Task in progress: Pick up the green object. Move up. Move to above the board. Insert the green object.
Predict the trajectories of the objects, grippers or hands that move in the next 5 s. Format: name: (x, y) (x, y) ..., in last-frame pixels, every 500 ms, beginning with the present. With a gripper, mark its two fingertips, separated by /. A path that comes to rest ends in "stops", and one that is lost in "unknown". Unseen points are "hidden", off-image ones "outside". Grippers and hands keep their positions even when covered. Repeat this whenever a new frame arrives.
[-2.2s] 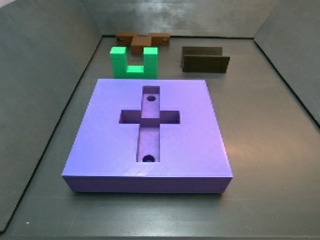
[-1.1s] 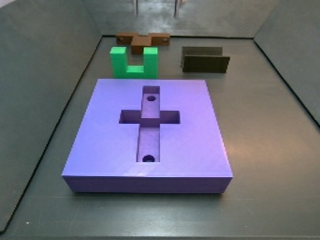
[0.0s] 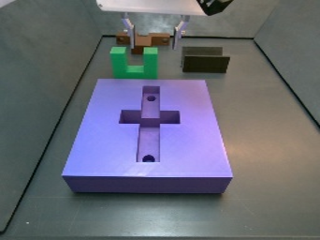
green U-shaped block: (134, 70) (134, 70) (134, 70) (134, 69) (135, 68) (136, 67) (137, 65) (137, 50) hidden hidden hidden
gripper: (173, 47)/(134, 46) (171, 54)/(133, 52) (169, 62)/(133, 60) (168, 64)/(132, 62) (158, 62)/(142, 61) (161, 61)/(144, 60) (162, 58)/(146, 57) (161, 39)/(144, 38) outside outside outside

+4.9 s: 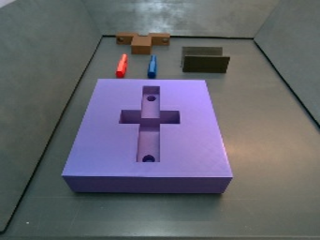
green U-shaped block: hidden (123, 0) (135, 25) (147, 46) (158, 62) (170, 78) (167, 84) (161, 87) (155, 89) (151, 91) (149, 96)
gripper: outside outside outside (192, 43)/(164, 43) (208, 66)/(181, 66) (210, 71)/(184, 71) (206, 74)/(180, 74) (197, 79)/(172, 79) (191, 80)/(165, 81) (187, 82)/(162, 82) (182, 85)/(157, 85)

